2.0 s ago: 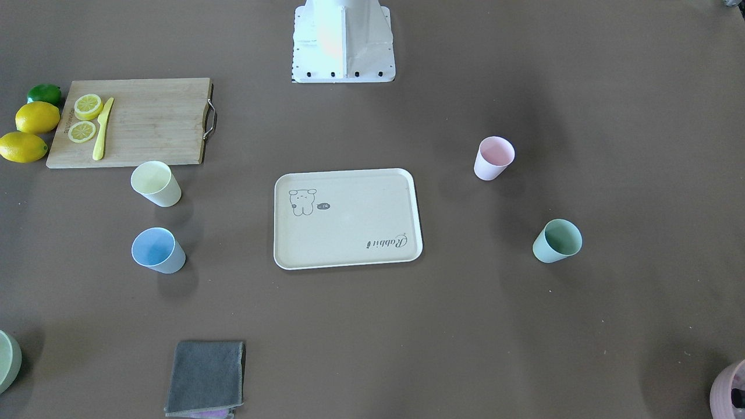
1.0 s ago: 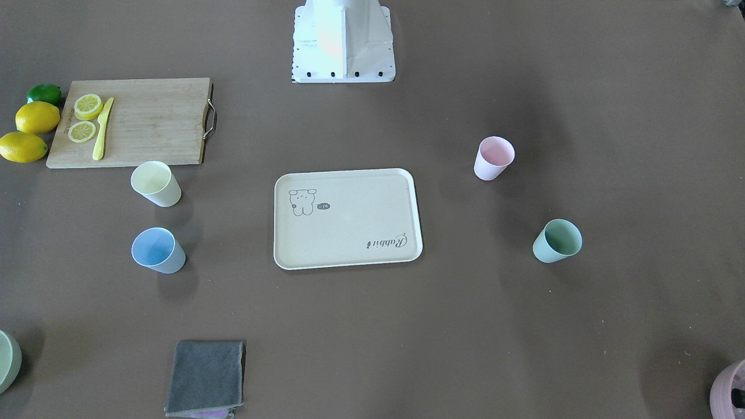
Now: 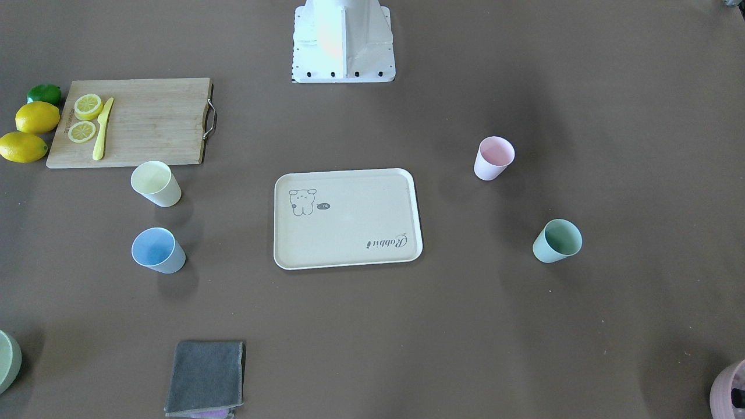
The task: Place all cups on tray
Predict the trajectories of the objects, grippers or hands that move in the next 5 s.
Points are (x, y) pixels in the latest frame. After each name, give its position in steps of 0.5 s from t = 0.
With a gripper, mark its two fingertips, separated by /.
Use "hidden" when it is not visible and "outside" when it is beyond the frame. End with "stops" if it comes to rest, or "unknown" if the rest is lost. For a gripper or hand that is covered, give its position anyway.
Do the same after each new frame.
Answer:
pink cup: (494, 158) (494, 158) (494, 158) (494, 158) (494, 158) (494, 158) (494, 158) (494, 158) (488, 158) (473, 157) (459, 156)
robot's left gripper: outside outside outside outside/(741, 161) (723, 174)/(679, 171) (609, 160)/(569, 159) (550, 150)/(512, 148) (527, 154)/(491, 153) (518, 160)/(493, 159) (502, 159)/(501, 159) (481, 156)/(480, 156)

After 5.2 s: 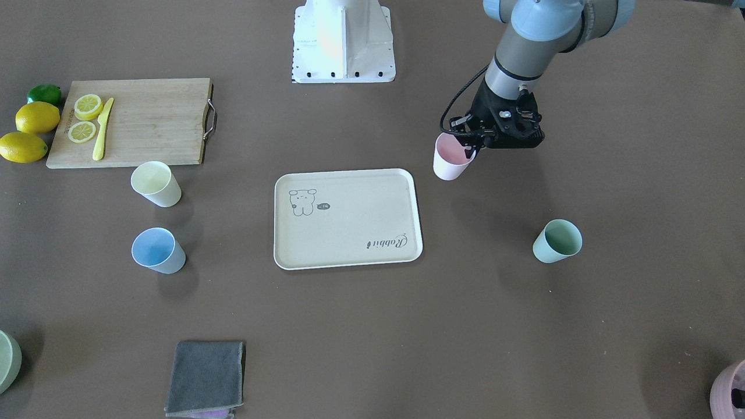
pink cup: (454, 156) (420, 167) (396, 176) (389, 178) (381, 181) stops
cream cup: (156, 184) (156, 184) (156, 184) (156, 184) (156, 184) (156, 184) (156, 182) (162, 176) (183, 168) (219, 173) (258, 180)
robot's left gripper: (466, 157)/(465, 157) (433, 170)/(431, 170) (405, 173)/(403, 173) (393, 179)/(391, 180) (408, 174)/(376, 176) (417, 173)/(377, 175) (420, 173)/(379, 174) (442, 176)/(399, 177) (506, 196)/(457, 194) (586, 217)/(534, 211) (627, 236)/(575, 226)
robot's right gripper: outside (20, 177)/outside (84, 179)/(38, 181) (97, 178)/(51, 180) (137, 180)/(93, 180) (150, 175)/(108, 175) (150, 174)/(115, 174) (146, 180)/(144, 180) (167, 170)/(166, 170) (226, 165)/(224, 165) (284, 176)/(282, 176)

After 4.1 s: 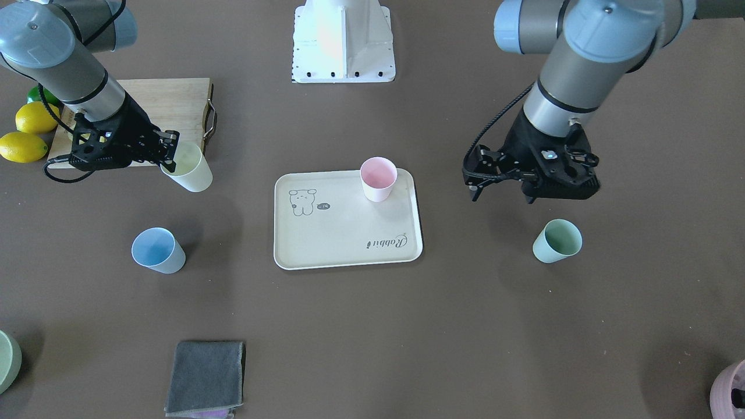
cream cup: (186, 166) (225, 174) (264, 181) (303, 189) stops
green cup: (558, 241) (558, 241) (558, 241) (558, 241) (558, 241) (558, 241) (553, 241) (548, 241) (533, 238) (446, 217) (416, 210)
robot's left gripper: (519, 200)/(470, 198) (596, 220)/(544, 212) (628, 238)/(577, 229) (631, 244)/(580, 234) (637, 244)/(590, 233) (608, 245)/(564, 235) (586, 249)/(550, 239) (561, 249)/(559, 248) (545, 246)/(543, 246) (462, 224)/(461, 224) (431, 214)/(429, 214)
robot's right gripper: (173, 169)/(171, 169) (238, 165)/(236, 165) (287, 178)/(285, 178) (290, 186)/(286, 186) (297, 185)/(267, 183) (276, 177)/(231, 172) (238, 185)/(190, 179) (171, 196)/(119, 192) (126, 204)/(73, 202) (122, 233)/(72, 233) (142, 238)/(94, 240)

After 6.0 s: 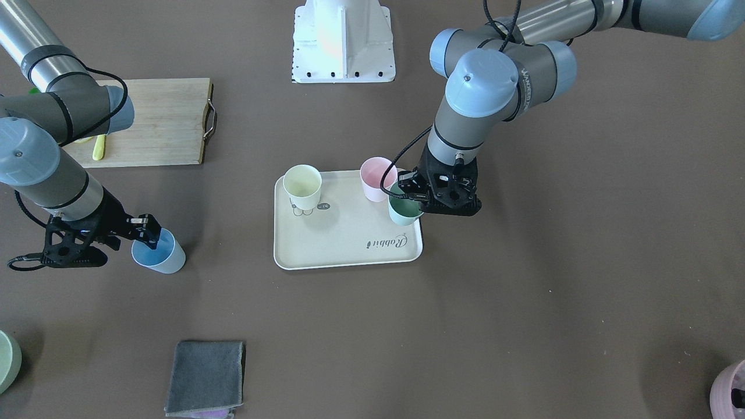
green cup: (406, 203) (400, 208) (396, 214) stops
blue cup: (158, 250) (161, 245) (166, 239) (191, 229) (215, 220) (245, 216) (283, 221) (298, 228) stops
robot's left gripper: (422, 208)/(420, 208) (414, 207)/(413, 207) (410, 217)/(408, 217) (415, 225)/(400, 223) (437, 231)/(395, 225) (468, 232)/(424, 224) (515, 226)/(469, 216) (540, 225)/(494, 215) (551, 220)/(505, 209) (585, 208)/(539, 196) (665, 195)/(616, 184)
robot's right gripper: (156, 244)/(116, 245) (146, 244)/(143, 244) (148, 240)/(146, 240) (148, 232)/(146, 233) (185, 218)/(183, 218) (230, 215)/(229, 215) (268, 220)/(267, 220) (285, 226)/(282, 226) (301, 228)/(276, 227) (296, 224)/(248, 222) (176, 226)/(127, 226)

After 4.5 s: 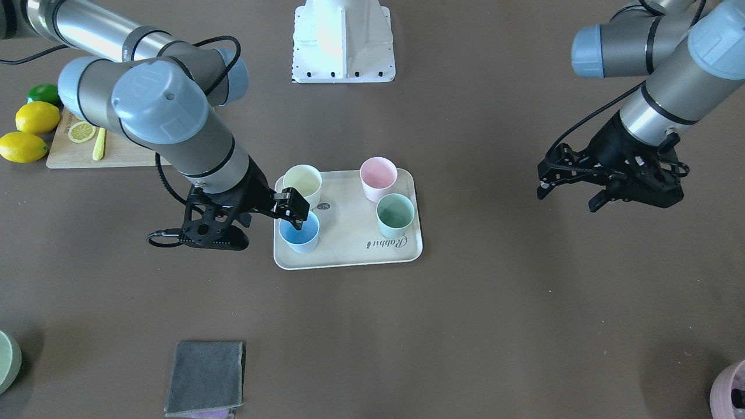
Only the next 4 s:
robot's left gripper: (583, 209)/(537, 197) (663, 195)/(613, 184) (738, 198)/(688, 194) outside/(741, 185) outside outside stops
robot's right gripper: (297, 225)/(250, 223) (181, 226)/(132, 226) (22, 216)/outside outside outside outside outside stops

